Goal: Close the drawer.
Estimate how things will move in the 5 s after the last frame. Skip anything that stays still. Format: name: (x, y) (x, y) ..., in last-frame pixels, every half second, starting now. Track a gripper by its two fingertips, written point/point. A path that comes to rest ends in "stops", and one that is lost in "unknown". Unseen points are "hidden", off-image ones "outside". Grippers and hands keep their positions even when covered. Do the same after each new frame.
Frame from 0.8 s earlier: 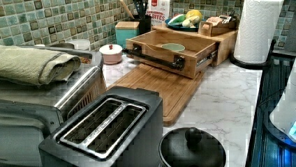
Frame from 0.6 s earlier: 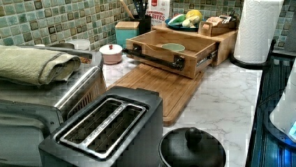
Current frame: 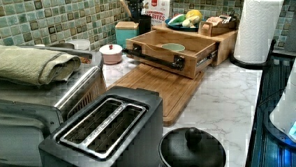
wooden drawer with black handle: (171, 53) (171, 53) (171, 53) (171, 53) (171, 53) (171, 52) (175, 51) (179, 48) (186, 45) (189, 44) (189, 43)
light green bowl: (173, 49) (173, 49) (173, 49) (173, 49) (173, 49) (174, 49) (177, 47) (182, 45) hidden hidden hidden
black robot gripper: (135, 14)/(136, 14) (131, 39)/(133, 39) (131, 58)/(134, 58) (130, 67)/(133, 67) (137, 71)/(140, 70) (145, 72)/(147, 71) (150, 67)/(152, 66) (157, 62)/(159, 61) (167, 56)/(170, 55) (172, 54)/(174, 53) (173, 53)/(175, 53)

